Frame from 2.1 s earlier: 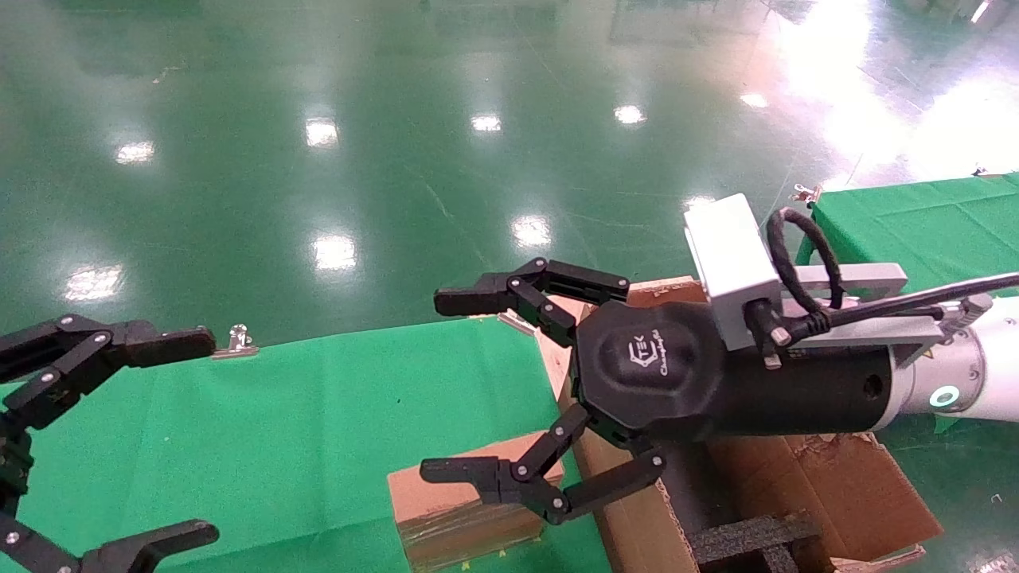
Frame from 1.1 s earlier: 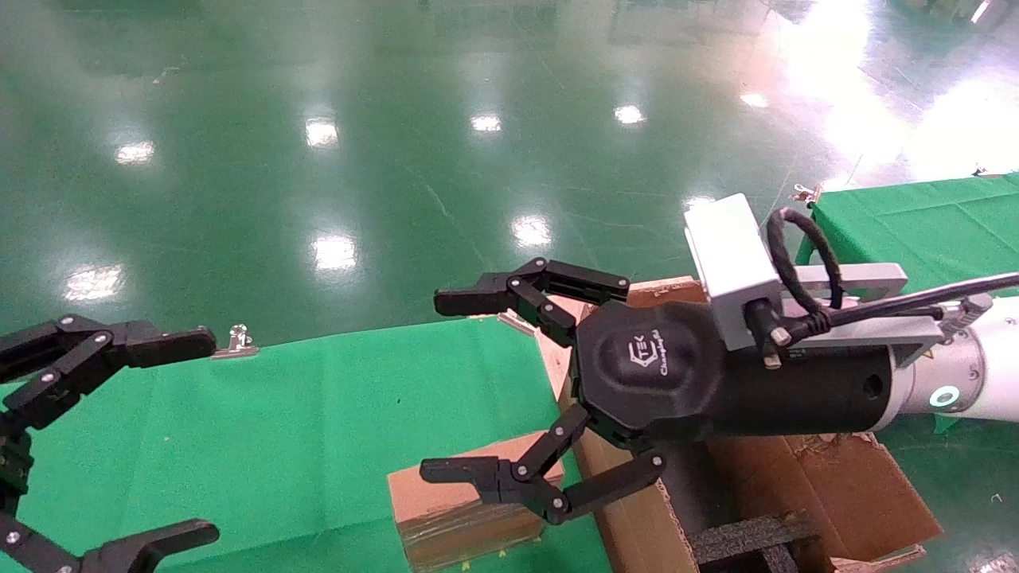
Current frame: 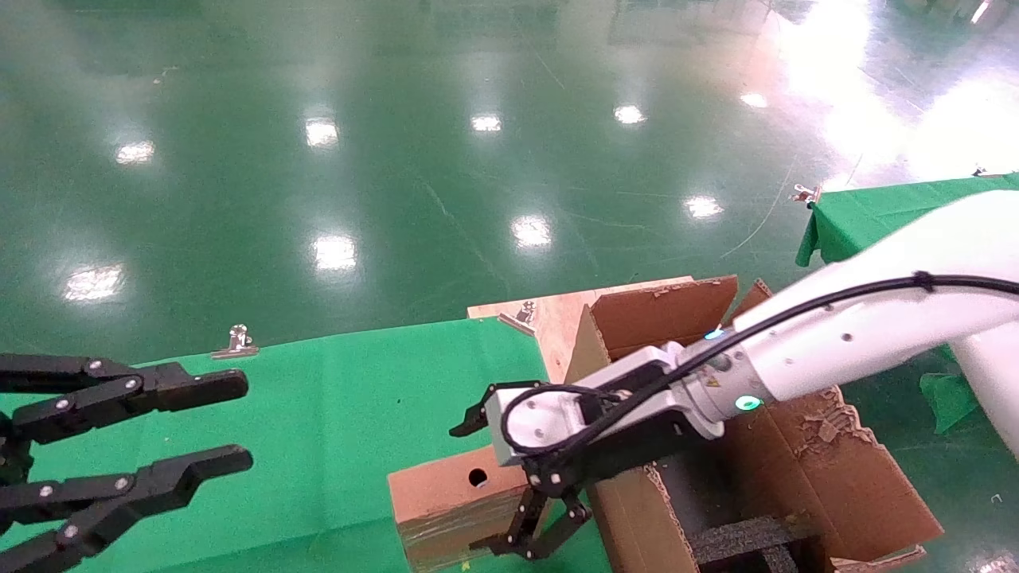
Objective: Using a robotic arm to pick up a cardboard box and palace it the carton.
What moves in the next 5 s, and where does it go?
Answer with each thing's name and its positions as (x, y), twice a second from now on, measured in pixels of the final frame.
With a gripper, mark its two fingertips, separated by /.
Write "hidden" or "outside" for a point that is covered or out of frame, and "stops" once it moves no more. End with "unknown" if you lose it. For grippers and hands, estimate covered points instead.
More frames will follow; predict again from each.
small brown cardboard box: (474, 501) (474, 501) (474, 501) (474, 501) (464, 446) (450, 371) (460, 296) (628, 246) (778, 304) (794, 325) (811, 347)
robot's left gripper: (164, 475)/(161, 394) (171, 442)/(170, 420) (172, 436)/(171, 426) (170, 451)/(168, 412) (158, 488)/(155, 385) (136, 523)/(135, 366) (130, 531)/(129, 362) stops
robot's right gripper: (477, 532)/(460, 442) (502, 516)/(474, 441) (509, 516)/(476, 445) (503, 512)/(475, 451) (491, 499)/(475, 463) (466, 406)/(459, 389) (492, 302)/(485, 285) (651, 247)/(648, 231) (790, 314)/(789, 300) (818, 350)/(818, 337) (826, 339)/(831, 331)

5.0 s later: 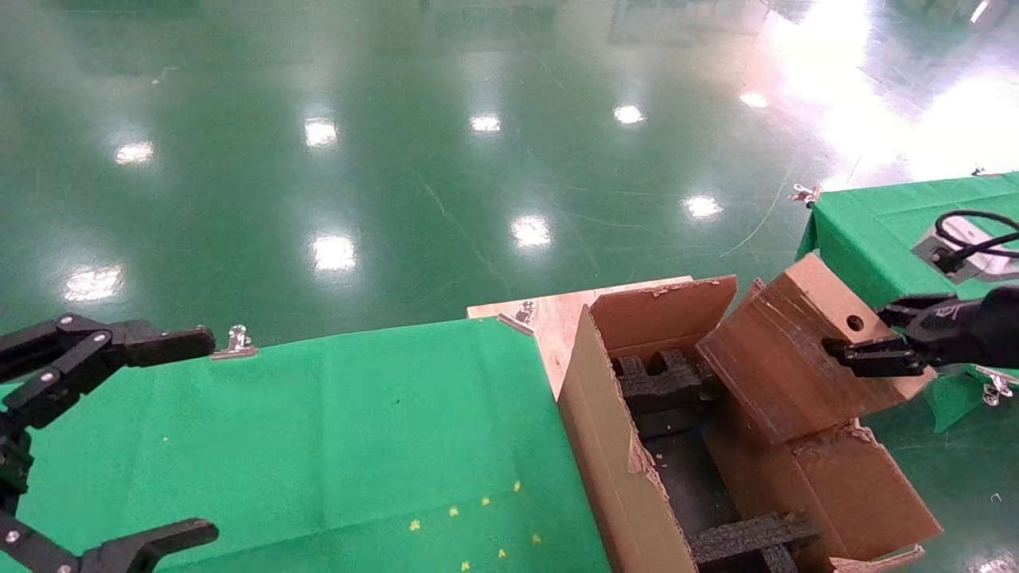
small brown cardboard box: (812, 349) (820, 378) (826, 399) (808, 421) (788, 435) (772, 441) (765, 447) (763, 449) (745, 466) stops
robot's right gripper: (827, 339)/(833, 331) (835, 362)/(844, 359) (841, 385)/(850, 382) (822, 408)/(831, 405) (794, 419)/(803, 416) (772, 427)/(781, 425) (761, 438)/(769, 435) (758, 440)/(767, 436) (755, 426)/(777, 419) (723, 342)/(762, 323) (647, 263)/(689, 225)

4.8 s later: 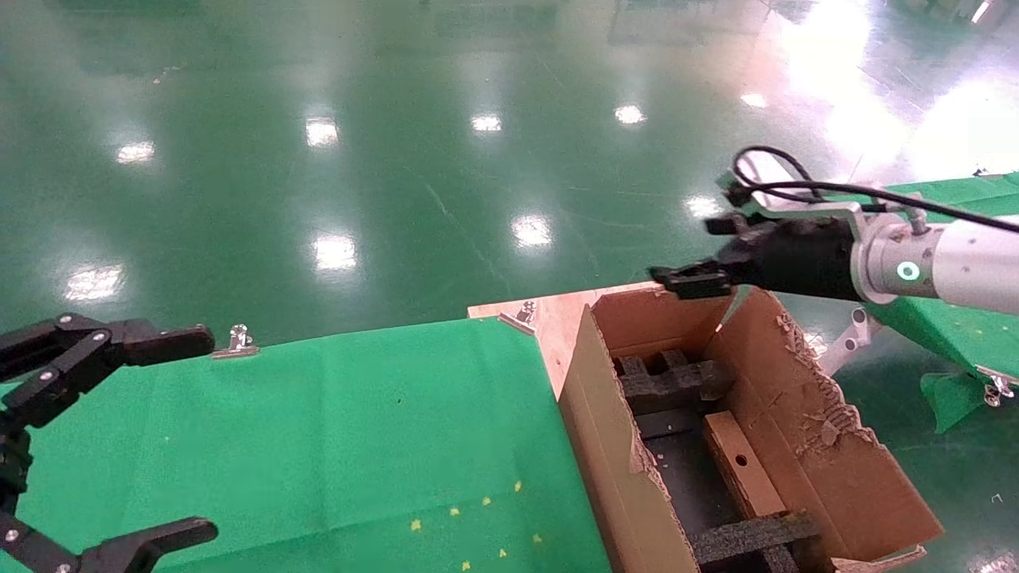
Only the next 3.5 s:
robot's right gripper: (673, 281)/(715, 250) (636, 262)/(678, 222) (582, 287)/(619, 242) (511, 322)/(542, 265) (457, 364)/(480, 285) (441, 420)/(451, 302) (449, 448)/(453, 311) (447, 442)/(452, 309)

